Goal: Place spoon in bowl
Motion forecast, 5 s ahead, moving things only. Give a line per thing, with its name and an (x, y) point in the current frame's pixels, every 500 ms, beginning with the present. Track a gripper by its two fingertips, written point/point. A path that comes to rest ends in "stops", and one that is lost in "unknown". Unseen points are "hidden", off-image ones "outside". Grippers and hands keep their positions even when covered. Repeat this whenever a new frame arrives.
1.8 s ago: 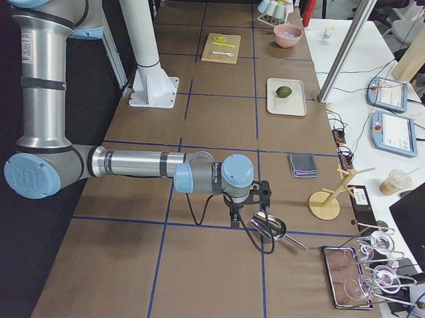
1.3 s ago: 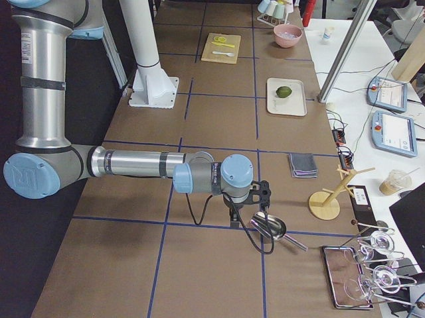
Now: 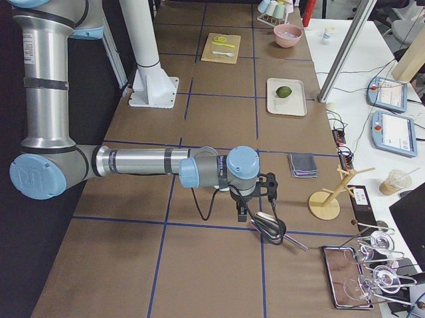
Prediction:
light green bowl: (225, 180) (225, 180) (225, 180) (225, 180) (225, 180) (228, 170) (232, 150) (235, 127) (233, 97) (231, 86) (229, 87)
robot's right gripper: (241, 192)/(241, 216) (247, 180)/(248, 203) (241, 166)/(240, 185) (230, 174)/(228, 192) (224, 180)/(222, 198) (222, 187)/(222, 192) (225, 172)/(225, 173) (237, 130)/(237, 131) (232, 97)/(232, 98) (227, 92)/(227, 92) (226, 93)/(225, 93)

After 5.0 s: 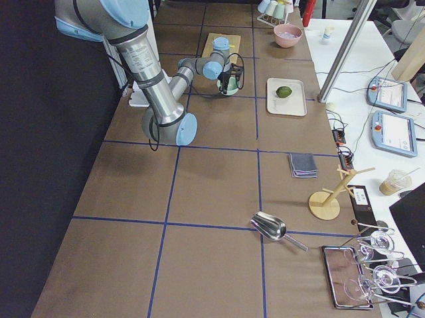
robot's left gripper: outside outside outside (239, 8)/(238, 14) (232, 26)/(231, 32) (227, 40)/(226, 47) (227, 47)/(226, 54) stops
robot's right gripper: (226, 93)/(225, 93) (226, 88)/(223, 95) (233, 84)/(229, 95) (238, 91)/(235, 103) (243, 103)/(243, 116) (245, 116)/(248, 131) (245, 127)/(249, 142) stops

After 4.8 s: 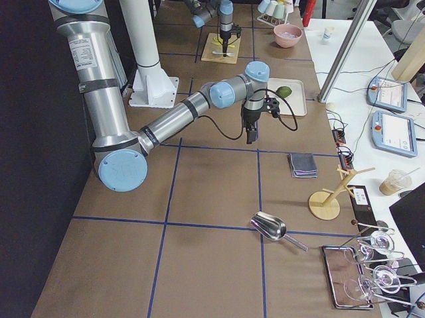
white spoon: (224, 54) (223, 54) (222, 55) (220, 57) (219, 60) (219, 71) hidden hidden hidden hidden (223, 88)
robot's left gripper: (226, 50)/(225, 56) (226, 51)/(225, 55) (223, 52)/(223, 53) (220, 48)/(219, 49) (220, 57)/(220, 58) (221, 73)/(221, 75) (220, 79)/(220, 80) (221, 81)/(221, 82) (221, 79)/(223, 84) (224, 71)/(227, 79) (233, 45)/(232, 53)

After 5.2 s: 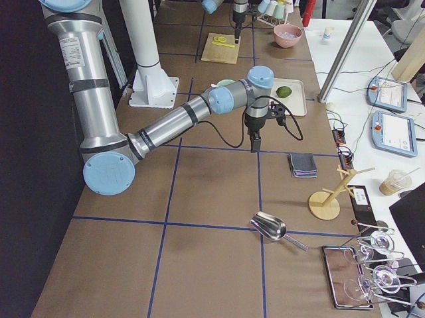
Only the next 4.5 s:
robot's left gripper: (239, 35)/(237, 43) (248, 6)/(246, 14) outside/(247, 1) outside outside outside stops
robot's right gripper: (250, 135)/(253, 152) (247, 168)/(252, 189) (233, 200)/(238, 223) (234, 200)/(238, 223) (237, 196)/(239, 219) (237, 196)/(238, 219) (236, 196)/(237, 220) stops

